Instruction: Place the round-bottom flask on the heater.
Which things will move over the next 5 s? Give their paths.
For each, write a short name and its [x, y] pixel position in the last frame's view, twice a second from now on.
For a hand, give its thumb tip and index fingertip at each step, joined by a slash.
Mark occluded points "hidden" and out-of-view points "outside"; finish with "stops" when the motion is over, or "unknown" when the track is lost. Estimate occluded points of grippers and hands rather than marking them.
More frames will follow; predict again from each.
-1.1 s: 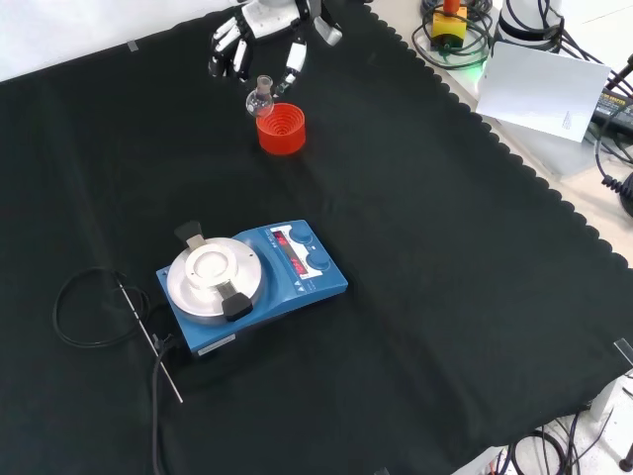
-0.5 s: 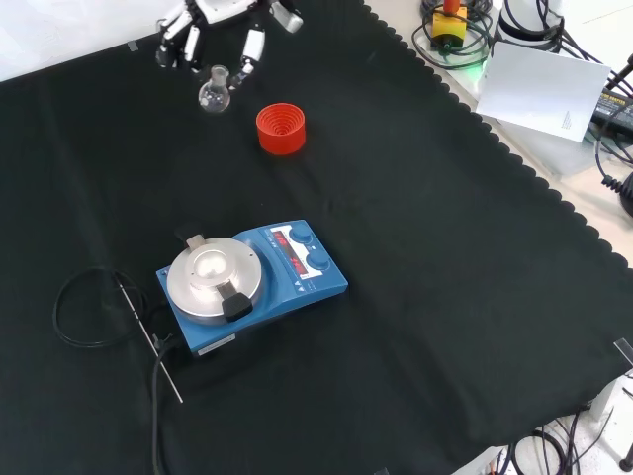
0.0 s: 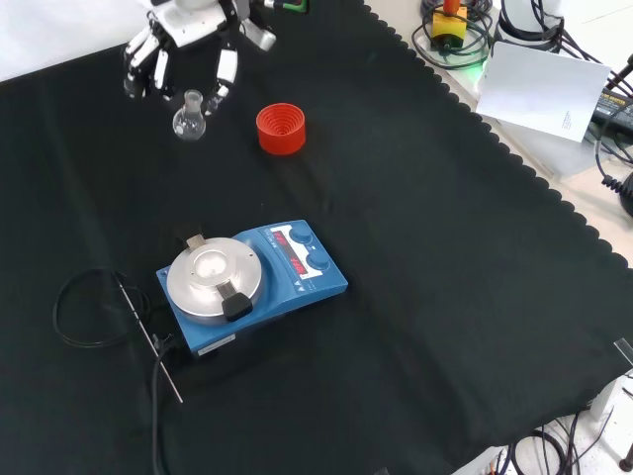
round-bottom glass flask: [189, 117] [190, 145] [187, 172] [191, 195] [197, 216] [200, 230] [200, 241] [202, 248] [205, 251] stops
five-fingered robot hand: [207, 112]/[174, 103] [207, 141]/[173, 134] [204, 164]/[170, 160] [209, 185]/[174, 184] [216, 204]/[180, 206] [218, 219]/[183, 223] [217, 230]/[182, 235] [219, 236]/[184, 243] [222, 238]/[187, 245] [225, 240]/[190, 248] [227, 238]/[191, 247]

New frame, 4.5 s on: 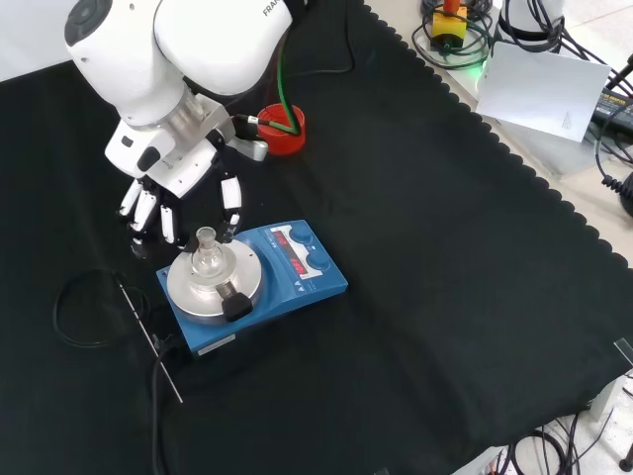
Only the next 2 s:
five-fingered robot hand: [225, 240]/[190, 248] [227, 238]/[191, 247] [229, 234]/[190, 245] [231, 229]/[186, 240] [233, 224]/[182, 235]

